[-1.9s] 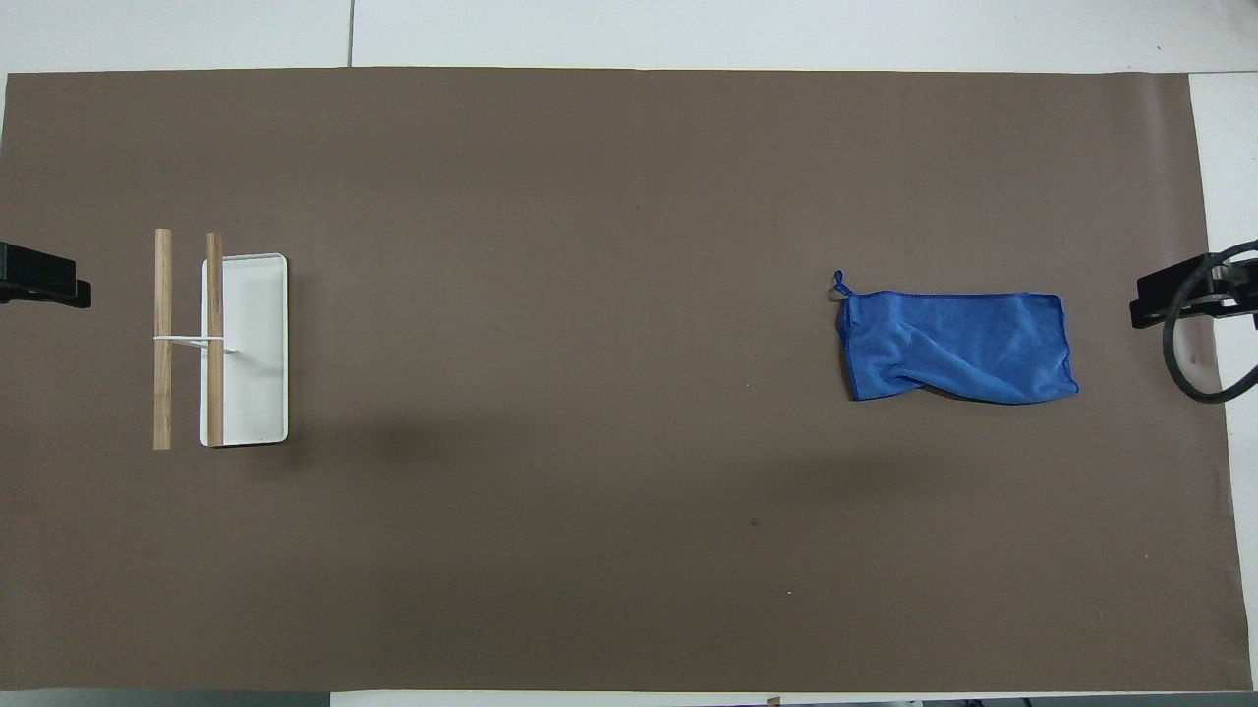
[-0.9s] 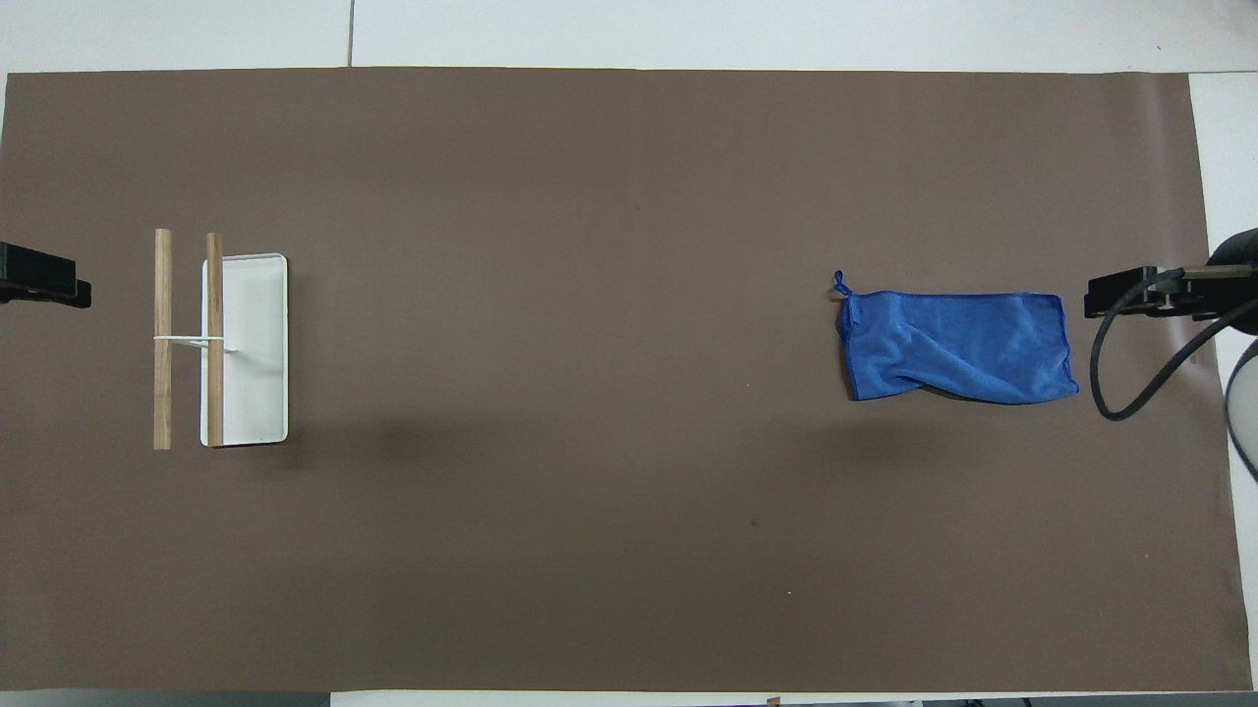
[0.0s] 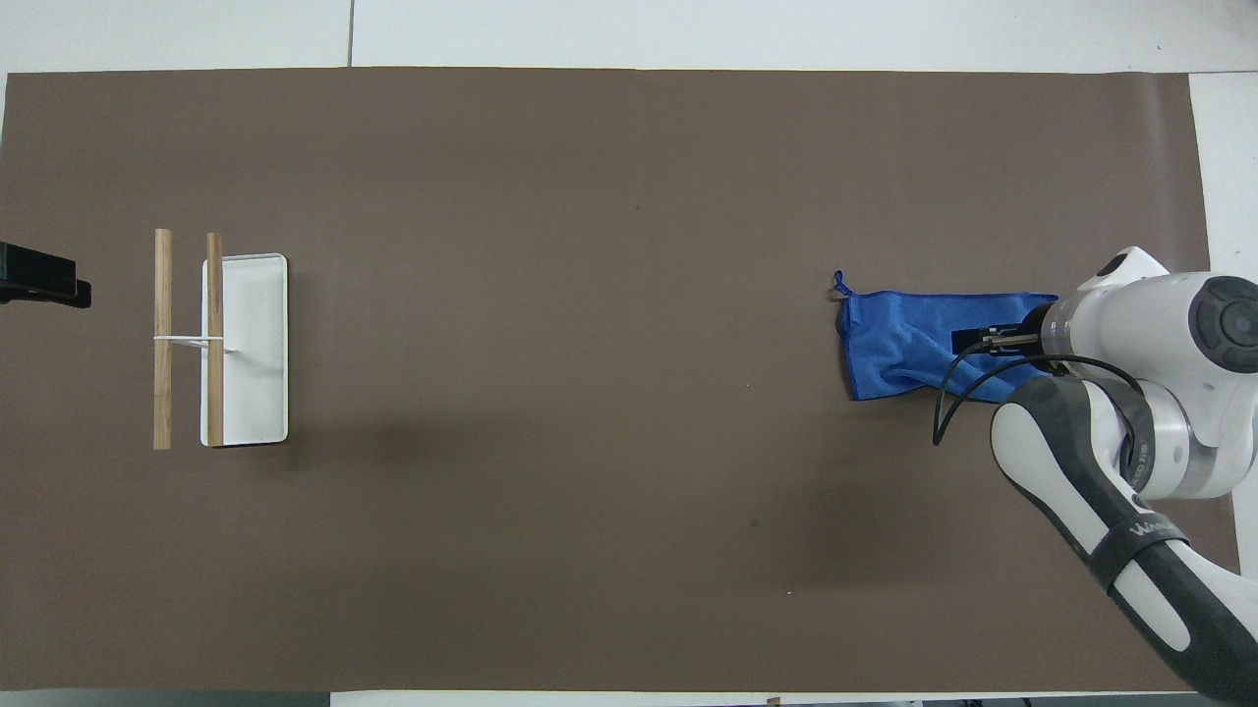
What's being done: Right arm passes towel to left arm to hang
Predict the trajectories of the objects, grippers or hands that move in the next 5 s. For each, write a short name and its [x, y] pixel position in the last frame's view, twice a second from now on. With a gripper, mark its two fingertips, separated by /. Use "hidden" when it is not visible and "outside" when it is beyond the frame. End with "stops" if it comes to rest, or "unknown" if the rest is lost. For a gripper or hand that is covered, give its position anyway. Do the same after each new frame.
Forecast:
blue towel: [955, 346] [955, 346] [946, 344] [923, 337] [850, 299] [711, 249] [554, 238] [469, 249] stops
robot's left gripper: [78, 295]/outside [79, 295]/outside [79, 295]/outside [81, 295]/outside [84, 295]/outside [152, 294]/[65, 317] [333, 289]/[272, 346] [401, 249]/[383, 337] [408, 225]/[406, 313] [448, 211]/[457, 295] [467, 235]/[471, 263]
robot's right gripper: [1030, 340]/[958, 343] [1009, 344]/[948, 348] [982, 342]/[974, 343] [964, 332]/[960, 332] [912, 284]/[908, 282] [741, 227]/[738, 223] [573, 208]/[572, 202] [490, 239]/[490, 233] stops

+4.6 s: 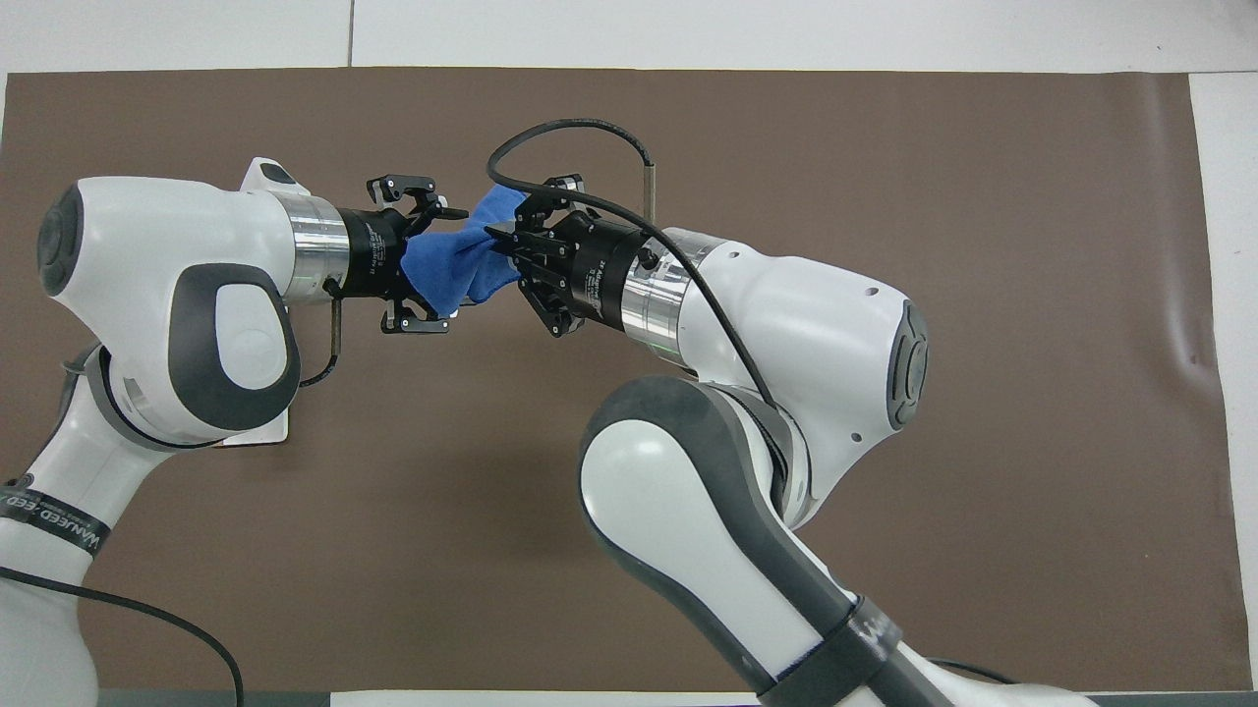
blue towel: [462, 255] [462, 248] [444, 245] [391, 244] [294, 249] [205, 265] [170, 278] [171, 289] [184, 294] [194, 299] [205, 299]
robot's left gripper: [457, 211]/[466, 295] [465, 239]/[467, 255] [428, 222]/[428, 224] [376, 215]/[376, 217] [255, 220]/[255, 221] [127, 231]/[127, 233] [45, 248]/[45, 250] [54, 281]/[54, 283] [88, 322]/[88, 324] [64, 335]/[65, 336] [23, 276]/[38, 337]
robot's right gripper: [491, 237]/[491, 231] [495, 236]/[494, 230] [500, 238]/[499, 219] [646, 227]/[610, 154] [851, 225]/[782, 191] [1026, 262]/[936, 253] [1240, 305]/[1130, 291] [1248, 315]/[1132, 305] [1247, 318]/[1132, 304] [1219, 317]/[1104, 302] [1171, 315]/[1056, 303]

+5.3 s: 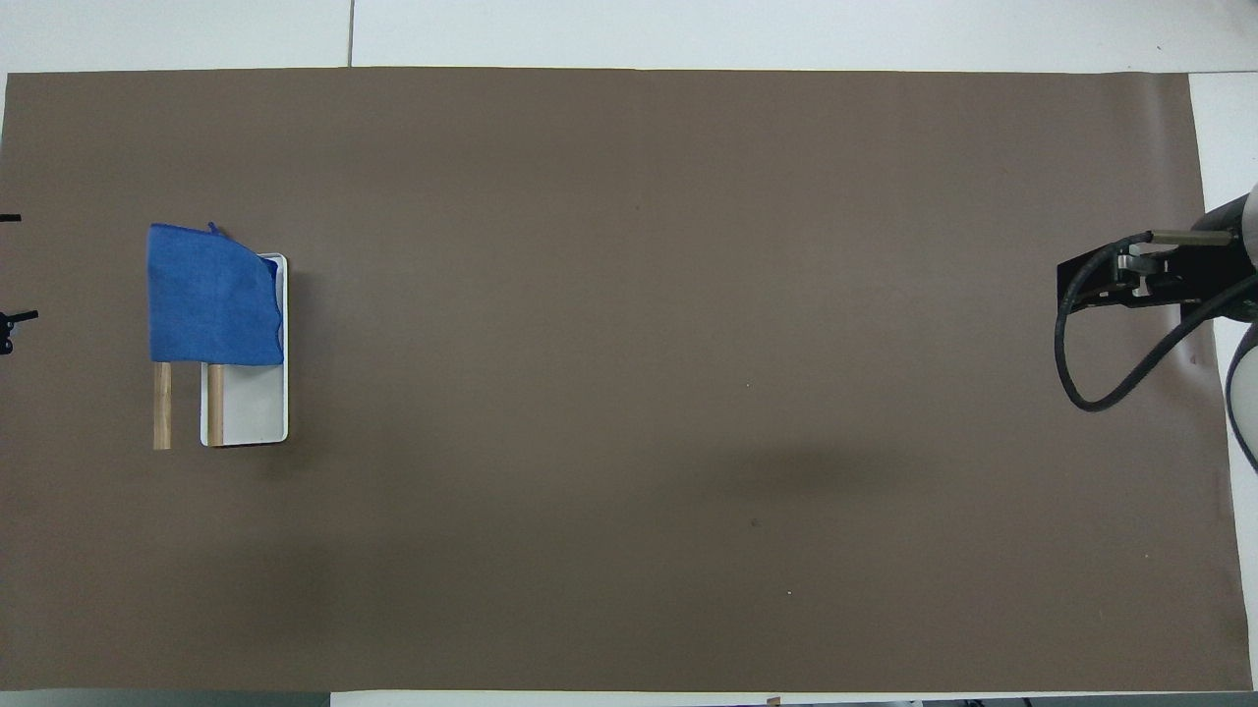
robot's left gripper: [3, 224]/[22, 314] [72, 172]/[55, 261] [110, 204]/[35, 263] [85, 248]/outside [69, 302]/outside [70, 315]/outside [71, 315]/outside stops

